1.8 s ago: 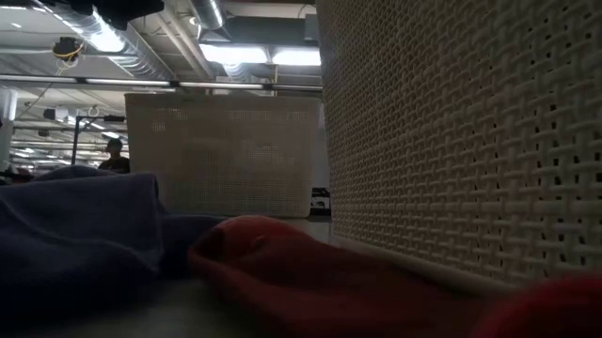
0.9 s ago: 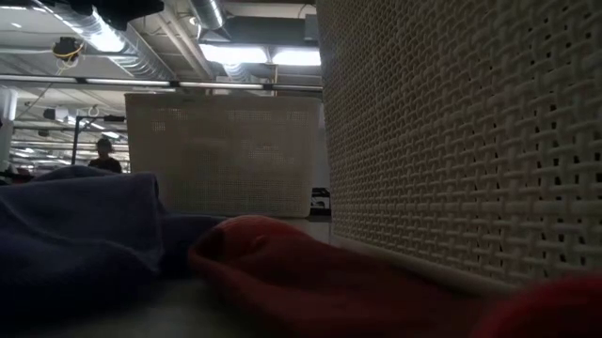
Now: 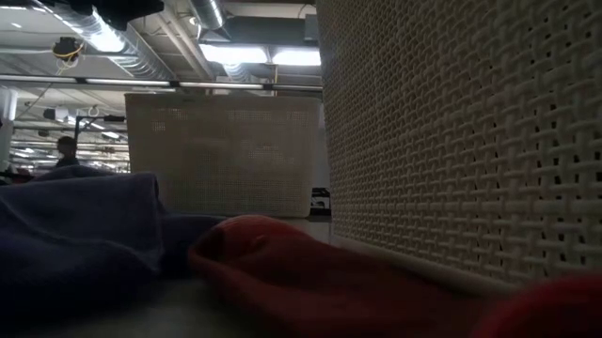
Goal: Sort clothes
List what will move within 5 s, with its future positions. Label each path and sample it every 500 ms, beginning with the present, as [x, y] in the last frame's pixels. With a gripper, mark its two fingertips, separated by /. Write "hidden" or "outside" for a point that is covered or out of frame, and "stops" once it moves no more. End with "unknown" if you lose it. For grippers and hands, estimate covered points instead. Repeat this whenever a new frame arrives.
beige patterned sock: hidden hidden hidden hidden hidden hidden hidden hidden hidden [8, 133] [34, 110]
robot's left gripper: [163, 6]/outside [163, 6]/outside [163, 6]/outside [163, 6]/outside [163, 6]/outside [163, 6]/outside [163, 8]/outside [160, 23]/[148, 7] [159, 25]/[147, 10] stops
robot's right gripper: outside outside outside/[183, 21] [132, 26]/[151, 54] [83, 39]/[102, 75] [42, 66]/[63, 102] outside outside outside outside outside

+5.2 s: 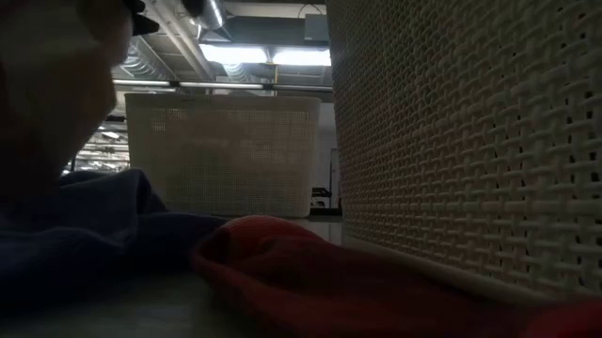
beige patterned sock: [52, 94] [140, 53] [216, 19] hidden hidden hidden hidden hidden hidden hidden hidden
robot's right gripper: outside outside outside outside outside outside outside outside outside [157, 5]/[184, 41] [129, 105]/[158, 130]

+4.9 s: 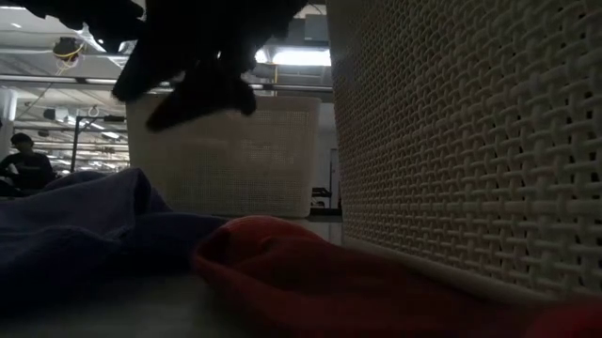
blue sock: [66, 235] [66, 235] [66, 235] [66, 235] [66, 235] [66, 235] [66, 235] [66, 235] [67, 186] [117, 84] hidden
robot's right gripper: [134, 82]/[162, 110] [114, 141]/[142, 162] [116, 150]/[134, 163] [117, 151]/[131, 160] [116, 164]/[130, 173] [105, 103]/[136, 131] [96, 145]/[123, 174] [119, 170]/[136, 184] [120, 132]/[123, 135] outside outside

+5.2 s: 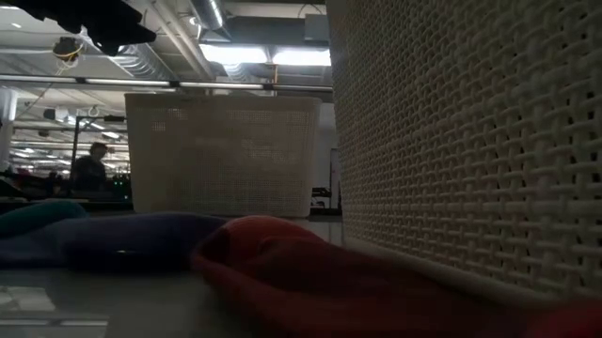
red sock: [360, 288] [360, 288] [360, 288] [360, 288] [360, 288] [360, 288] [360, 288] [360, 288] [362, 288] [373, 288] [381, 287]
robot's right gripper: outside outside outside outside outside outside outside/[246, 21] [200, 73]/[219, 95] [156, 142]/[179, 163] [135, 215]/[162, 220] [143, 222]/[153, 224]

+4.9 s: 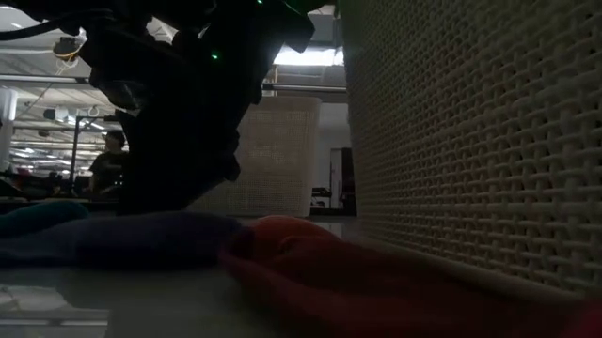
purple sock: [127, 241] [122, 241] [146, 231] [148, 231] [152, 232] [160, 223] [174, 134] [198, 42] [235, 0] hidden hidden
teal sock: [38, 222] [38, 222] [52, 221] [56, 221] [56, 221] [56, 220] [66, 188] [93, 184] [71, 223] stops
red sock: [381, 287] [381, 287] [384, 287] [390, 287] [406, 286] stops
robot's right gripper: [145, 224]/[156, 226] [141, 213]/[163, 218] [176, 216]/[193, 205] [164, 145]/[185, 153] [169, 220]/[189, 215] [178, 214]/[180, 214] [192, 115]/[193, 115] [212, 30]/[213, 32] outside outside outside

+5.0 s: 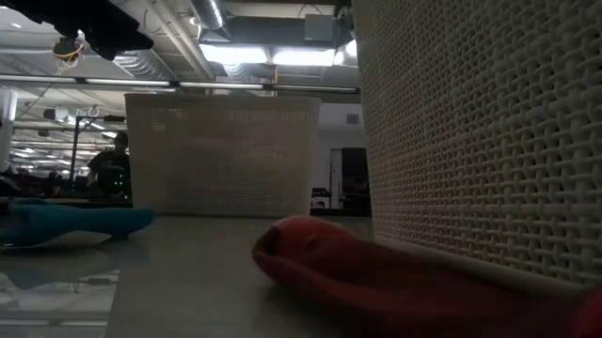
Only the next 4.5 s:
robot's right gripper: outside outside outside outside outside outside outside/[51, 13] [162, 55]/[183, 117] [302, 168]/[278, 192] [333, 213]/[294, 218]

